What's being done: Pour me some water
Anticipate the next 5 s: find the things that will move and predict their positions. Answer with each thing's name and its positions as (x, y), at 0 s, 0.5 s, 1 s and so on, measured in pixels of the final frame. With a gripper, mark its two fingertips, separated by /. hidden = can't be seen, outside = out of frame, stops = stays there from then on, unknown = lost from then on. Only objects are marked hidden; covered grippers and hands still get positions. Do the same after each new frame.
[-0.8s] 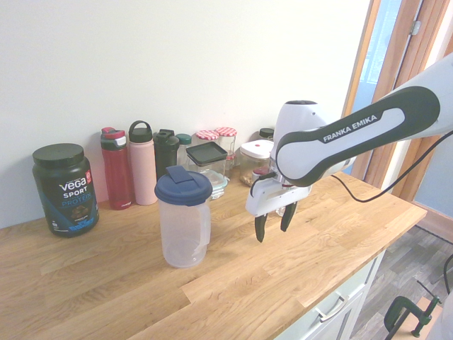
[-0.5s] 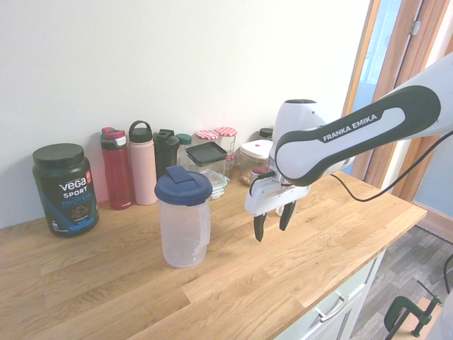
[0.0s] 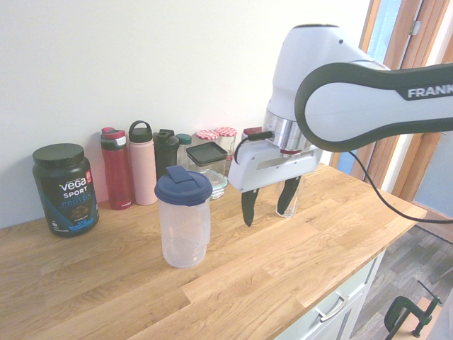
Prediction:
clear pitcher with blue lid: (184, 217) (184, 217) (184, 217) (184, 217) (182, 217) (184, 214) (211, 202) (270, 186) (330, 183) (358, 184) (363, 178)
robot gripper: (248, 226)/(280, 215) (197, 237)/(232, 223) (190, 234)/(219, 222) (187, 231)/(211, 222) (192, 229)/(208, 222) (199, 224)/(210, 217) (230, 209)/(239, 203) (296, 190)/(300, 185) (358, 183)/(358, 179) (387, 180)/(384, 176) (389, 169)/(385, 165)

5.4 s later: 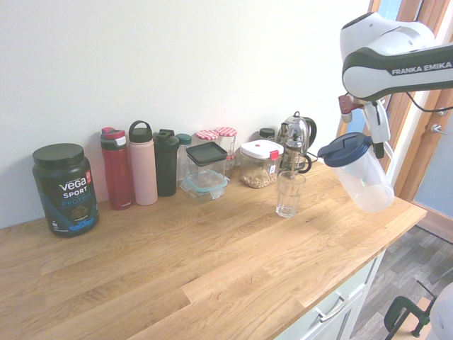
clear pitcher with blue lid: (358, 171) (351, 167) (343, 170) (340, 172) (337, 173) (341, 171) (348, 173) (321, 189) (250, 200) (201, 209) (196, 214)
robot gripper: (380, 158)/(377, 155) (370, 154)/(367, 152) (358, 156)/(355, 153) (354, 158)/(352, 155) (351, 158)/(348, 156) (357, 156)/(354, 153) (374, 161)/(371, 157) (350, 182)/(349, 177) (275, 203)/(280, 197) (223, 217)/(232, 211) (216, 220)/(226, 214)

